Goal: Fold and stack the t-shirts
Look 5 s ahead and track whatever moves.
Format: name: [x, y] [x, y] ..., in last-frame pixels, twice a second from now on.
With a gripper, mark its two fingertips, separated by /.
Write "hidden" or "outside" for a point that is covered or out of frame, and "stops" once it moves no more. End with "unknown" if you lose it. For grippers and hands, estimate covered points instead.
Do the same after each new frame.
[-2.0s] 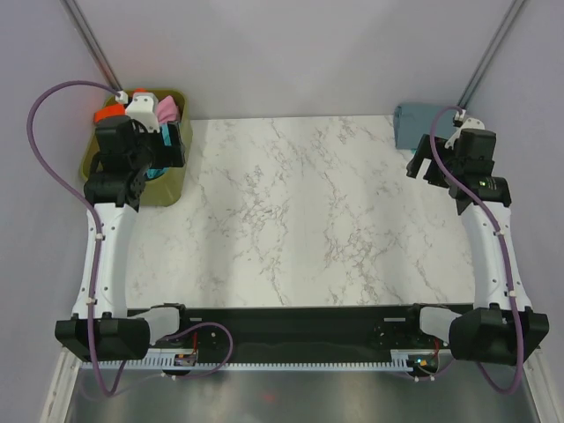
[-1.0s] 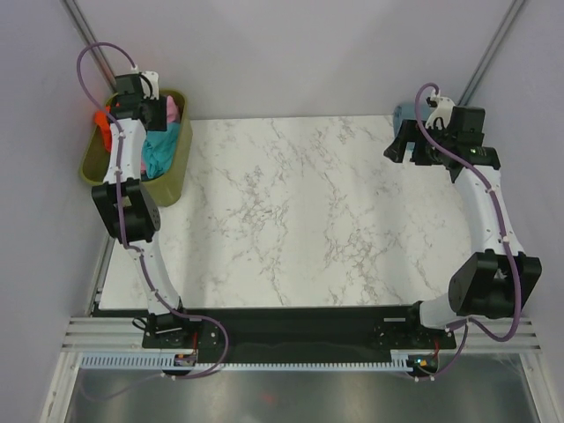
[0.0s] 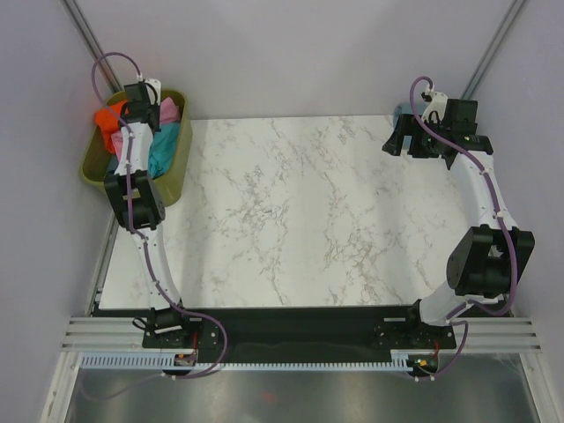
pink t-shirt: [152, 125] [162, 129] [241, 150] [301, 240] [301, 240] [302, 239] [309, 224] [328, 186] [321, 157] [345, 180] [342, 183]
robot's left gripper: [149, 126]/[149, 126] [155, 91]/[155, 91] [231, 121]/[235, 123] [228, 165]/[246, 169] [230, 188]/[244, 191] [233, 175]/[248, 178] [228, 174]/[244, 177] [209, 174]/[230, 177] [203, 172]/[225, 175] [218, 177]/[237, 182] [231, 181]/[247, 185]
robot's right gripper: [384, 148]/[409, 149] [385, 147]/[409, 148] [385, 148]/[410, 148] [345, 191]/[361, 178] [331, 237]/[340, 228] [331, 232]/[331, 232] [329, 185]/[329, 185] [326, 131]/[326, 131] [387, 100]/[387, 100] [347, 178]/[364, 162] [345, 198]/[357, 188]

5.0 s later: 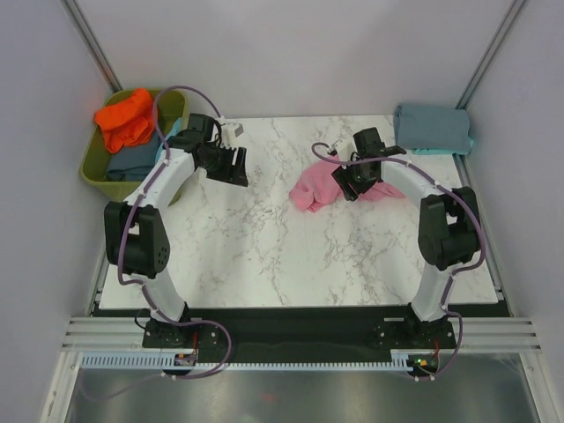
pink t-shirt: [342, 183] [342, 183] [335, 185] [310, 202] [308, 220] [308, 220] [308, 220] [313, 219] [299, 220] [290, 220] [287, 218]
robot's left gripper: [231, 181]/[247, 184] [231, 173]/[247, 176] [229, 166]/[245, 170] [226, 159]/[243, 162] [251, 202]/[261, 209] [262, 237]/[270, 249] [268, 250]/[277, 264] [273, 244]/[273, 244] [256, 198]/[256, 198] [259, 182]/[259, 182] [254, 175]/[254, 175]
robot's right gripper: [346, 199]/[357, 188] [354, 194]/[357, 191] [348, 176]/[348, 176] [348, 151]/[361, 140] [354, 173]/[367, 164] [349, 176]/[362, 168] [347, 177]/[360, 170] [346, 177]/[359, 169] [341, 208]/[347, 199] [328, 242]/[328, 234] [325, 246]/[325, 236]

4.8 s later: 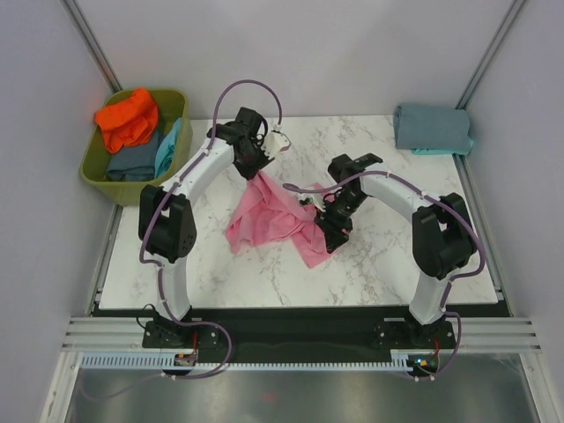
pink t-shirt: [287, 219] [286, 217] [287, 206] [305, 164] [302, 157] [290, 205] [288, 221] stops
robot's left gripper: [253, 177]/[253, 177] [252, 172]/[252, 172] [248, 168]/[248, 168] [250, 136]/[250, 136] [241, 103]/[241, 103] [237, 120]/[237, 120] [233, 153]/[233, 153] [232, 155]/[232, 155] stops
robot's right gripper: [327, 251]/[327, 242] [322, 244]/[323, 233] [327, 229]/[327, 229] [368, 126]/[368, 126] [390, 114]/[390, 114] [352, 164]/[365, 156] [328, 167]/[336, 167] [312, 178]/[319, 179] [301, 179]/[307, 179] [300, 181]/[304, 181] [308, 178]/[312, 179]

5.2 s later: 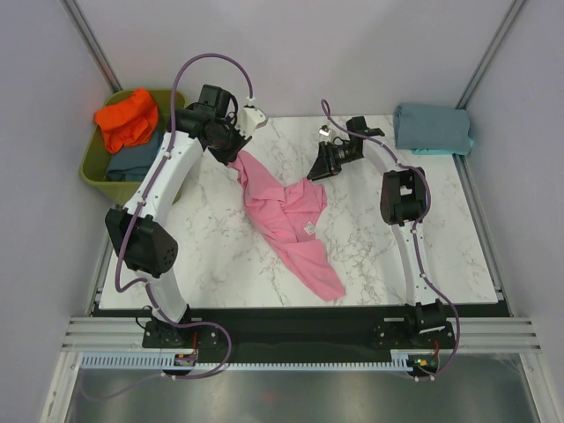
pink t-shirt: [288, 222] [288, 222] [288, 222] [306, 203] [317, 190] [338, 183] [340, 213] [334, 227] stops
robot's left gripper: [233, 159]/[233, 159] [234, 159]/[234, 159] [235, 160]/[235, 160] [237, 150]/[237, 150] [236, 151]/[236, 151] [222, 129]/[222, 129] [245, 151]/[245, 151] [249, 152]/[265, 163] [264, 172]/[267, 173] [261, 172]/[270, 180] [263, 167]/[269, 178]
robot's right gripper: [308, 179]/[311, 180] [308, 181]/[310, 181] [306, 184]/[306, 184] [339, 147]/[339, 147] [373, 111]/[373, 111] [438, 95]/[438, 95] [410, 103]/[410, 103] [374, 143]/[374, 143] stops

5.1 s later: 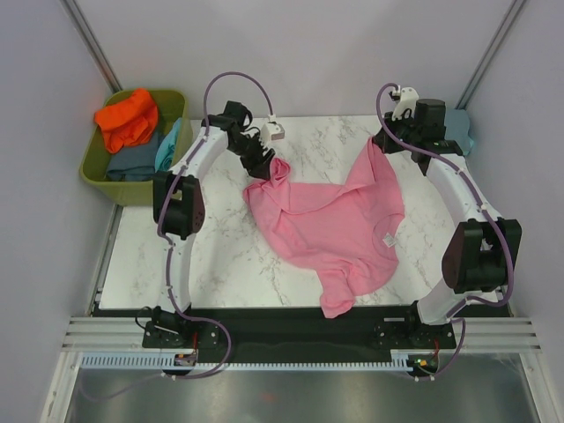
pink t-shirt: [333, 226] [333, 226] [333, 226] [334, 225] [344, 205] [363, 168] [362, 183] [355, 216] [343, 230] [333, 224] [323, 217]
robot's left gripper: [265, 168]/[270, 179] [276, 173]/[280, 185] [277, 177]/[279, 183] [278, 179]/[278, 179] [261, 138]/[261, 138] [239, 116]/[239, 116] [196, 113]/[196, 113] [145, 118]/[145, 118] [215, 127]/[215, 127] [230, 153]/[230, 153] [226, 141]/[226, 141]
robot's right gripper: [374, 140]/[374, 140] [374, 140]/[374, 140] [375, 140]/[375, 140] [376, 139]/[376, 139] [425, 98]/[425, 98] [478, 67]/[478, 67] [531, 97]/[531, 97] outside [492, 67]/[492, 67] [396, 125]/[396, 125] [378, 115]/[378, 115]

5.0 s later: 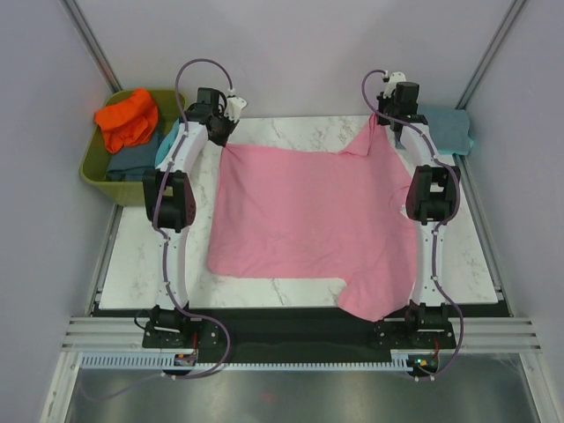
pink t-shirt: [323, 217] [311, 201] [310, 200] [311, 203] [310, 212] [310, 216] stops
robot's left gripper: [226, 141]/[226, 141] [214, 137]/[214, 137] [214, 134]/[214, 134] [209, 141]/[209, 141] [210, 153]/[210, 153] [208, 164]/[208, 164] [199, 169]/[220, 178] [208, 168]/[230, 175] [231, 189]/[251, 194] [232, 207]/[251, 210] [232, 207]/[251, 211]
robot's right gripper: [378, 115]/[378, 115] [383, 101]/[383, 101] [381, 100]/[381, 100] [389, 109]/[389, 109] [391, 136]/[391, 136] [394, 146]/[394, 146] [386, 161]/[396, 159] [379, 169]/[388, 166] [362, 203]/[368, 201] [358, 201]/[364, 199] [360, 195]/[360, 195]

